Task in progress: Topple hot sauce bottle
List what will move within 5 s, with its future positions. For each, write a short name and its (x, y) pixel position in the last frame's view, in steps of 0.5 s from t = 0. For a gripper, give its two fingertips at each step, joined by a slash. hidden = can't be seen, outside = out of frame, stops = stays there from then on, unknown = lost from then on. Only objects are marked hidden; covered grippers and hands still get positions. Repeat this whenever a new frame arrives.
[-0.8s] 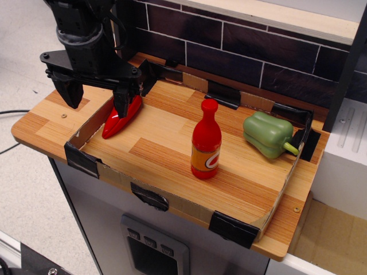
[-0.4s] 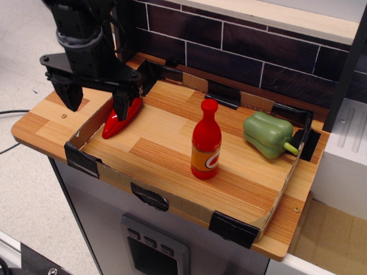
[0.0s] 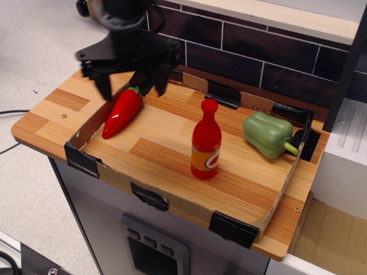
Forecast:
red hot sauce bottle: (206, 143) (206, 143) (206, 143) (206, 143) (206, 143) (194, 135) (201, 139) (205, 133) (210, 145) (210, 150) (205, 148)
black robot gripper: (108, 101)/(161, 95) (149, 99)/(197, 82) (172, 108)/(210, 93) (189, 121)/(217, 109) (206, 133)/(225, 125) (186, 116)/(204, 108) (188, 117)/(205, 109) (181, 116)/(196, 107) (181, 132)/(198, 121) (174, 131)/(198, 119) (162, 116)/(196, 103)

